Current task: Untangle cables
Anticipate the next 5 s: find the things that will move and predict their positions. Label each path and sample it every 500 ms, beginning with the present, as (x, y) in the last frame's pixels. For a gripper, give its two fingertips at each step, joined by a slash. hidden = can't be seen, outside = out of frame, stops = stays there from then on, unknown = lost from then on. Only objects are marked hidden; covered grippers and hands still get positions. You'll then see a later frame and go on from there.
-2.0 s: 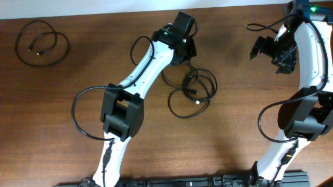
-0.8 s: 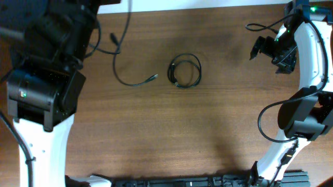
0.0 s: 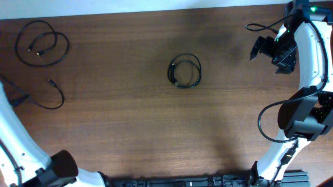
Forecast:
long black cable: (31, 95) (30, 103) (41, 107) (49, 111) (49, 112) (48, 114) (47, 114) (43, 115) (38, 114) (31, 114) (26, 116)
robot's left gripper: outside outside outside outside/(6, 69) (22, 83)/(35, 62) (73, 94)/(95, 84) (80, 106)/(102, 99) (89, 101)/(93, 100) (81, 96)/(81, 96) (56, 85)/(56, 85) (34, 91)/(34, 91)

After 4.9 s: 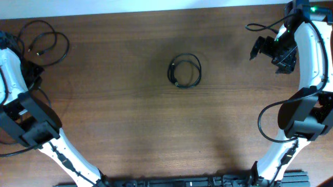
short black cable: (185, 71) (185, 71) (185, 71) (185, 71) (185, 71) (182, 64) (148, 48) (77, 29) (97, 33) (97, 42) (102, 45)
robot's left gripper: (38, 89)/(38, 89) (18, 102)/(23, 94) (59, 70)/(70, 61) (152, 53)/(170, 54) (196, 72)/(209, 76) (198, 76)/(198, 76) (159, 12)/(159, 12) (103, 8)/(103, 8) (111, 3)/(111, 3) (106, 22)/(108, 21) (109, 34)/(119, 29)

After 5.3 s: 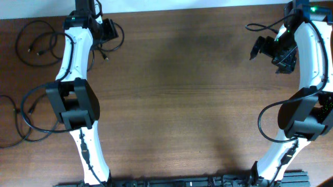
short black cable: (102, 45) (102, 45) (101, 46) (98, 44) (92, 42) stops
robot's left gripper: (103, 39)/(116, 33) (86, 47)/(105, 46) (92, 52)/(99, 51) (91, 48)/(91, 48) (85, 37)/(86, 36) (80, 49)/(92, 41) (64, 26)/(82, 15) (53, 50)/(80, 34) (55, 75)/(89, 62) (61, 117)/(97, 107) (61, 118)/(97, 109)
robot's right gripper: (251, 59)/(275, 72) (251, 59)/(275, 72) (251, 59)/(275, 72) (251, 59)/(275, 72) (251, 59)/(275, 72) (251, 59)/(275, 72) (251, 59)/(275, 72) (251, 59)/(275, 71) (245, 59)/(267, 73) (232, 66)/(258, 76) (241, 102)/(273, 101)

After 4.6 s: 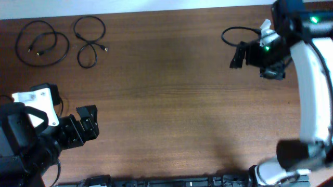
robot's right gripper: (231, 67)/(259, 75) (241, 113)/(273, 113) (234, 125)/(264, 126) (230, 112)/(259, 110) (231, 115)/(259, 103) (229, 107)/(258, 97) (233, 104)/(261, 99) (236, 102)/(263, 100) stops

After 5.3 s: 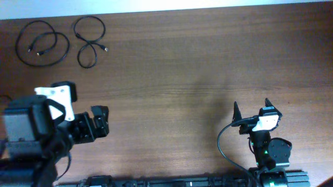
robot's left gripper: (74, 116)/(108, 110) (81, 132)/(112, 129) (85, 116)/(115, 114) (85, 107)/(114, 106) (84, 107)/(113, 105) (79, 114)/(107, 107) (82, 112)/(111, 108) (80, 113)/(108, 108) stops

